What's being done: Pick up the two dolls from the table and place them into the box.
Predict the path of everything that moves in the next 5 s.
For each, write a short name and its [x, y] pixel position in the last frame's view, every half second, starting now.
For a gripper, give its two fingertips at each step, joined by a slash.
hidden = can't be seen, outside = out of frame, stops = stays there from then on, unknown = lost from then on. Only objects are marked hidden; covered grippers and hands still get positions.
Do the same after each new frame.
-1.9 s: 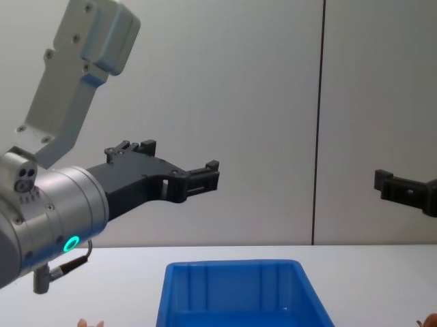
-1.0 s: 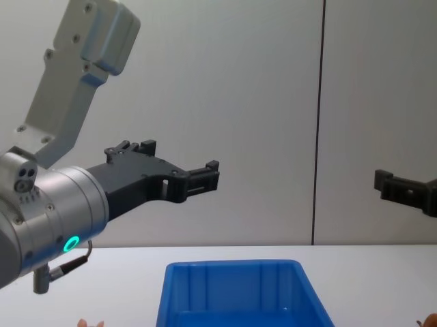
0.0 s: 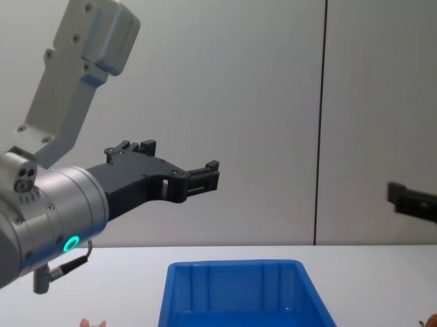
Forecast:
brown toy animal: [430, 322] [430, 322] [430, 322] [430, 322] [430, 322] [430, 322] [430, 321] [428, 314] [419, 289] [378, 275] [337, 261]
right gripper: [393, 192]/[436, 176] outside outside outside outside outside outside outside [423, 309]/[428, 300] [373, 290]/[386, 279] [323, 271]/[343, 259]

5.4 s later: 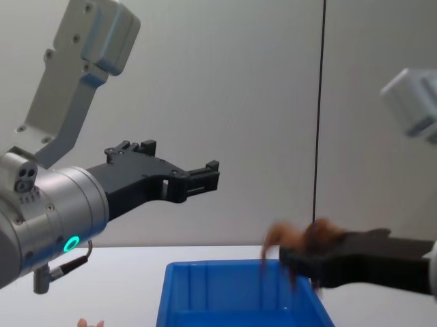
right gripper: [283, 256]/[309, 242] [261, 275]/[303, 255] [254, 278]/[310, 255] [323, 243]/[376, 224] [389, 279]/[431, 261] [413, 326]/[436, 308] outside outside outside outside outside

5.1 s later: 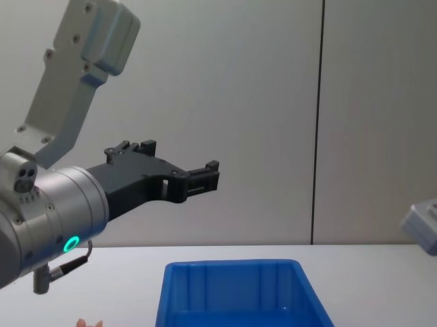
blue toy: hidden [370, 305] [330, 237] [283, 256] hidden hidden hidden hidden hidden hidden hidden
left gripper: [214, 170]/[150, 148] [214, 170]/[150, 148] [214, 170]/[150, 148] [214, 170]/[150, 148] [214, 170]/[150, 148] [209, 175]/[146, 153] [197, 187]/[134, 165] [185, 199]/[122, 177] [162, 231]/[98, 211] [129, 297]/[64, 281] [119, 326]/[55, 318]
right gripper: outside [349, 317]/[376, 305] [310, 251]/[335, 238] [262, 272]/[288, 258] [246, 289]/[283, 263] [236, 300]/[279, 266] outside outside outside outside outside

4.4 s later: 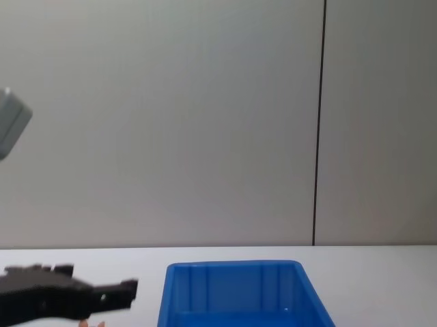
pink toy pig: [89, 325] [89, 325] [89, 325] [91, 325] [97, 325] [97, 308] [118, 240] [144, 187] [188, 192] [226, 210] [245, 278]
left gripper: [131, 290]/[66, 272] [118, 326]/[55, 317] [120, 326]/[58, 322] [118, 326]/[64, 326] [101, 326]/[77, 326] [101, 312]/[76, 312] [126, 238]/[105, 237] [155, 179]/[137, 178] [199, 182]/[181, 183] [235, 184]/[214, 187] [244, 182]/[208, 191]

